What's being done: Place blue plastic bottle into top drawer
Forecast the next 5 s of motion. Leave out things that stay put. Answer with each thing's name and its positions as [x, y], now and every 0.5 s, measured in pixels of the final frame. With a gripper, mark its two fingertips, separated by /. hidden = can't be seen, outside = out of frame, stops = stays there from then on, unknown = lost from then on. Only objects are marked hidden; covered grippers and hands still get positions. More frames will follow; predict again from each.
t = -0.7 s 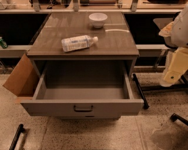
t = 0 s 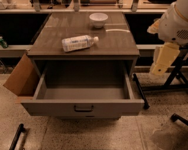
clear plastic bottle with blue label: [79, 43] [79, 43] [79, 43] [79, 43] [79, 43] [79, 43] [79, 43] [79, 43] [79, 43] [79, 44] [81, 47]
robot gripper: [153, 77]/[148, 31] [142, 73]/[138, 30] [132, 70]/[128, 29] [121, 65]/[116, 27] [110, 59]/[104, 26] [99, 58]/[94, 27] [92, 57]/[86, 28] [86, 57]/[79, 30] [80, 57]/[73, 32] [78, 58]/[72, 36] [77, 55]/[74, 42]

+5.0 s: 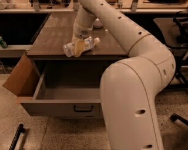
clear plastic bottle with blue label: [81, 47] [85, 50] [88, 53] [92, 62] [92, 70] [91, 75] [91, 81] [92, 88] [93, 90] [95, 89] [97, 87]
robot gripper: [77, 55]/[74, 42] [80, 58]/[78, 45] [83, 62]/[81, 48] [86, 69]/[85, 56] [85, 77]/[85, 64] [84, 81]/[85, 68] [83, 87]/[85, 75] [83, 92]/[85, 81] [84, 93]/[86, 83] [86, 93]/[88, 82] [89, 91]/[91, 80]

